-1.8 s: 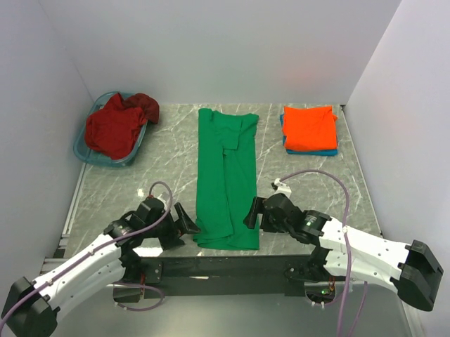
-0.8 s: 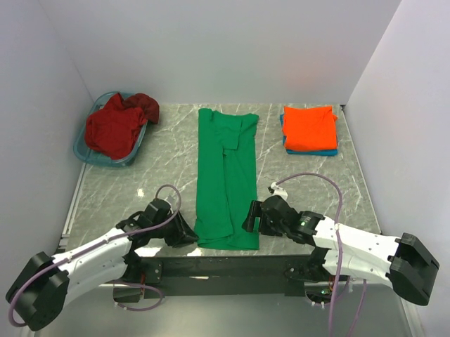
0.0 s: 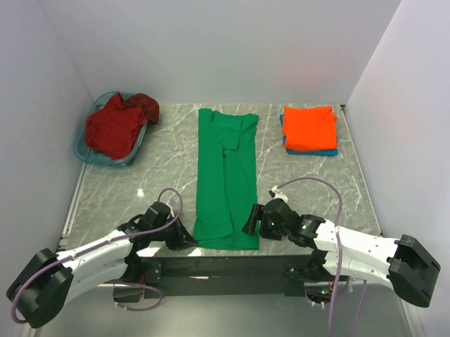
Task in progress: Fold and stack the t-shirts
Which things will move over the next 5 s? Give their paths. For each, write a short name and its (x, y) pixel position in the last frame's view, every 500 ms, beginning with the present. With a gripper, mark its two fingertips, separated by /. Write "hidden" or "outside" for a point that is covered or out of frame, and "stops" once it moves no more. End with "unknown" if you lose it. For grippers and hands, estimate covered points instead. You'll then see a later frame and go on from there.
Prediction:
green t-shirt: (226, 180) (226, 180) (226, 180) (226, 172) (227, 163) (227, 157) (227, 154) stops
robot's left gripper: (197, 243)/(197, 243) (197, 241)/(197, 241) (197, 241)/(197, 241) (203, 226)/(203, 226) (204, 198)/(204, 198) (204, 175)/(204, 175) (205, 161)/(205, 161) (206, 155)/(206, 155) (200, 159)/(208, 153) (193, 149)/(209, 139) (190, 188)/(205, 178)
robot's right gripper: (242, 230)/(260, 233) (242, 240)/(256, 242) (250, 246)/(252, 247) (249, 226)/(250, 226) (251, 197)/(252, 197) (250, 175)/(251, 175) (248, 162)/(249, 162) (247, 156)/(248, 156) (246, 158)/(247, 158) (239, 146)/(255, 150) (248, 178)/(264, 182)

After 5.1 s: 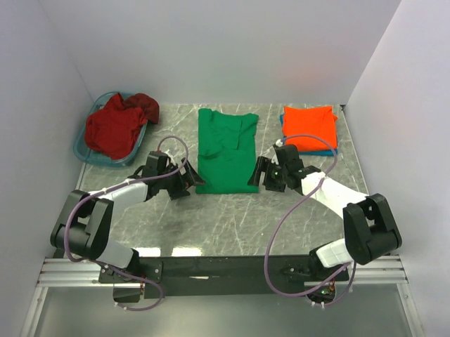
green t-shirt: (227, 152) (227, 152) (227, 152) (227, 152) (227, 153) (226, 164) (224, 183) (224, 183) (225, 181) stops
robot's left gripper: (190, 193)/(205, 183) (194, 194)/(204, 187) (197, 193)/(199, 191) (200, 191)/(200, 191) (199, 191)/(199, 191) (193, 195)/(193, 195) (180, 196)/(180, 196) (182, 186)/(182, 186) (190, 166)/(190, 166) (197, 152)/(197, 152) (202, 146)/(202, 146)
robot's right gripper: (248, 183)/(265, 187) (246, 183)/(263, 188) (246, 185)/(262, 190) (248, 189)/(259, 193) (253, 192)/(253, 192) (252, 199)/(253, 199) (250, 216)/(250, 216) (250, 213)/(251, 213) (254, 199)/(254, 199) (256, 185)/(256, 185) (257, 177)/(257, 177)

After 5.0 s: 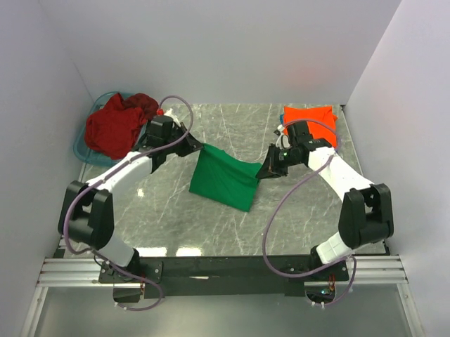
green t-shirt: (224, 178) (225, 178) (226, 178) (226, 178) (226, 178) (226, 177) (226, 177) (231, 168) (264, 144) (291, 126) (295, 116)
robot's left gripper: (202, 145)/(202, 145) (203, 148)/(203, 148) (192, 149)/(208, 139) (168, 149)/(186, 139) (145, 178)/(163, 164) (146, 184)/(164, 170) (149, 185)/(167, 172) (146, 187)/(164, 172) (137, 189)/(155, 173) (130, 190)/(149, 173) (129, 190)/(147, 172)
robot's right gripper: (257, 177)/(257, 177) (255, 171)/(256, 171) (251, 154)/(265, 162) (266, 161)/(283, 169) (254, 178)/(273, 184) (245, 178)/(260, 182) (244, 181)/(252, 183) (251, 164)/(252, 164) (277, 132)/(278, 131) (301, 108)/(303, 108) (304, 97)/(305, 96)

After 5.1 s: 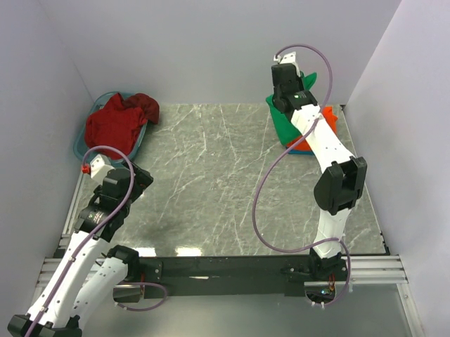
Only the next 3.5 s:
green t-shirt: (295, 114) (302, 117) (306, 122) (309, 123) (310, 126) stops
robot's left gripper: (128, 190)/(147, 172) (129, 190)/(147, 172) (130, 190)/(149, 173) (130, 189)/(149, 172) (130, 188)/(148, 170) (133, 185)/(151, 168) (139, 179)/(159, 164) (139, 183)/(158, 169)
robot's right gripper: (304, 96)/(305, 96) (315, 100)/(317, 100) (326, 111)/(327, 111) (331, 116)/(332, 116) (323, 112)/(342, 113) (327, 102)/(350, 108) (318, 140)/(340, 151) (310, 176)/(329, 187)

